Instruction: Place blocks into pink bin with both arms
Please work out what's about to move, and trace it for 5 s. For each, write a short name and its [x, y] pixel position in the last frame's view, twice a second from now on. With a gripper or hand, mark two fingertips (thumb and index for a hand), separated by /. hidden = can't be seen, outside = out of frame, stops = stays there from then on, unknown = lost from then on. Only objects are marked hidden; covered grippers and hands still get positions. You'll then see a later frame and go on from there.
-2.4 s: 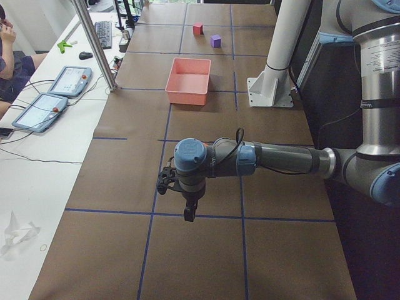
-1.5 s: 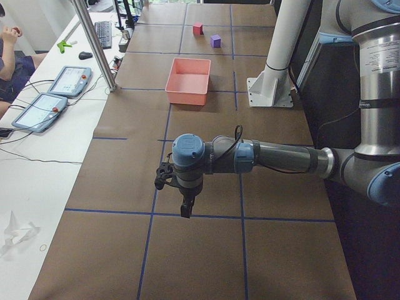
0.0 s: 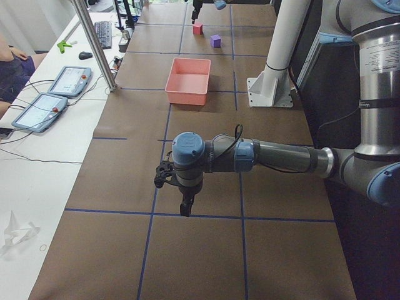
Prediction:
red block: [198, 29] [199, 28] [200, 28] [197, 27] [192, 25] [187, 23] [187, 37] [187, 51] [187, 67] [187, 80] [187, 80]
human hand on the right: [21, 57]/[27, 59] [35, 50]/[40, 50] [49, 43]/[53, 41] [55, 42]/[59, 39] [58, 44]/[61, 41] [61, 47]/[64, 44] stops
human hand on the left: outside outside [18, 55]/[21, 57] [20, 56]/[24, 58] [24, 57]/[28, 59] [27, 59]/[32, 61] stops
robot's left gripper: [188, 212]/[194, 190] [188, 212]/[194, 190] [188, 212]/[195, 190] [188, 212]/[195, 190] [188, 212]/[194, 189] [183, 204]/[191, 182] [172, 194]/[182, 174] [170, 187]/[181, 167] [170, 177]/[182, 159] [172, 167]/[185, 151] [173, 164]/[186, 150]
robot's right gripper: [195, 25]/[198, 20] [198, 28]/[201, 22] [199, 30]/[202, 24] [200, 32]/[202, 27] [199, 30]/[200, 26] [188, 27]/[189, 23] [186, 35]/[186, 30] [187, 54]/[189, 49] [186, 55]/[189, 47] [178, 37]/[180, 29] [179, 17]/[178, 10]

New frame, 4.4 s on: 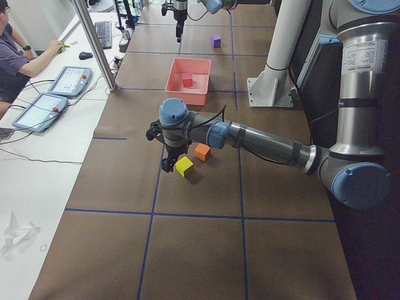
yellow block: [184, 166] [184, 166] [184, 166] [185, 166] [186, 167] [186, 165] [183, 160] [165, 136] [165, 103] [181, 89] [194, 92]
robot's left gripper: [171, 170]/[184, 154] [173, 163]/[187, 149] [171, 168]/[184, 155] [174, 172]/[187, 159] [182, 172]/[194, 159] [184, 171]/[195, 159] [181, 164]/[188, 156] [161, 145]/[169, 137] [159, 108]/[164, 100] [183, 79]/[185, 72] [190, 74]/[191, 63]
robot's right gripper: [180, 43]/[182, 35] [178, 22]/[177, 15] [182, 9]/[180, 3] [185, 8]/[182, 2] [185, 8]/[182, 2] [185, 9]/[183, 3] [185, 9]/[183, 3] [188, 8]/[185, 2] [193, 8]/[189, 2] [195, 9]/[192, 3] [197, 13]/[194, 7]

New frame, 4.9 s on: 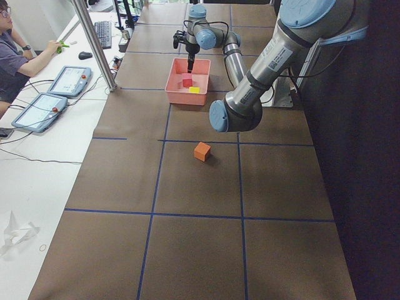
purple block: hidden hidden hidden hidden hidden hidden hidden hidden [195, 44] [198, 62] [200, 76]
human hand on the right: [59, 46]/[62, 44] [59, 46]/[62, 44] [59, 46]/[62, 44] [59, 46]/[62, 44] [59, 46]/[62, 44] [59, 46]/[62, 44] [59, 46]/[62, 44] [59, 46]/[62, 44] [59, 46]/[62, 44] [37, 69]/[41, 70] [19, 85]/[22, 89]
robot's left gripper: [189, 74]/[191, 63] [190, 78]/[192, 67] [189, 79]/[191, 69] [190, 81]/[192, 71] [190, 80]/[192, 69] [190, 78]/[192, 67] [186, 87]/[191, 76] [183, 108]/[192, 99] [187, 133]/[199, 122] [188, 138]/[200, 127] [189, 142]/[200, 131]
robot's right gripper: [196, 11]/[193, 5] [203, 23]/[200, 18] [212, 34]/[209, 29] [218, 39]/[214, 33] [219, 43]/[216, 37] [219, 43]/[216, 39] [211, 42]/[210, 39] [201, 43]/[201, 39] [197, 47]/[198, 43] [197, 54]/[199, 48] [192, 47]/[195, 39]

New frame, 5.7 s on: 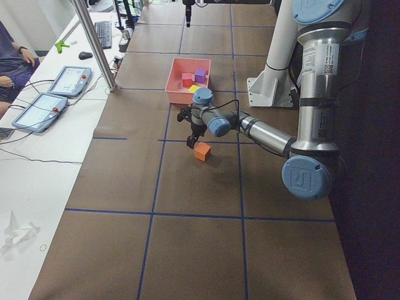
orange block: [202, 151] [202, 152] [203, 150] [204, 145] [200, 122] [191, 88] [186, 63] [180, 81] hidden hidden hidden
human hand on the right: [11, 80]/[14, 84] outside outside [33, 77]/[37, 77] outside outside outside outside outside outside outside
human hand on the left: [29, 62]/[34, 66] [28, 61]/[32, 66] [28, 62]/[32, 66] [30, 66]/[35, 69] [32, 66]/[37, 68] [34, 65]/[40, 66] [36, 64]/[41, 64] [36, 64]/[41, 64] [37, 63]/[42, 63] stops
robot's left gripper: [192, 148]/[201, 137] [193, 155]/[202, 143] [197, 159]/[206, 148] [202, 154]/[208, 146] [196, 128]/[201, 121] [191, 90]/[193, 83] [185, 71]/[187, 64] [184, 77]/[187, 68] [169, 104]/[177, 94] [154, 146]/[165, 132] [177, 202]/[186, 182]
robot's right gripper: [189, 28]/[190, 22] [190, 28]/[190, 21] [190, 28]/[190, 22] [190, 28]/[190, 21] [191, 22]/[189, 15] [197, 13]/[194, 7] [205, 8]/[201, 3] [209, 3]/outside [214, 1]/outside stops

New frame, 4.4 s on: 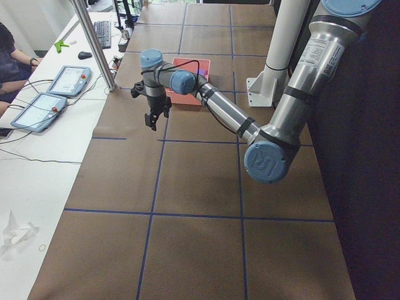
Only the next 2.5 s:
robot's left gripper: [156, 131]/[167, 119] [168, 191]/[178, 172] [185, 210]/[192, 189] stops

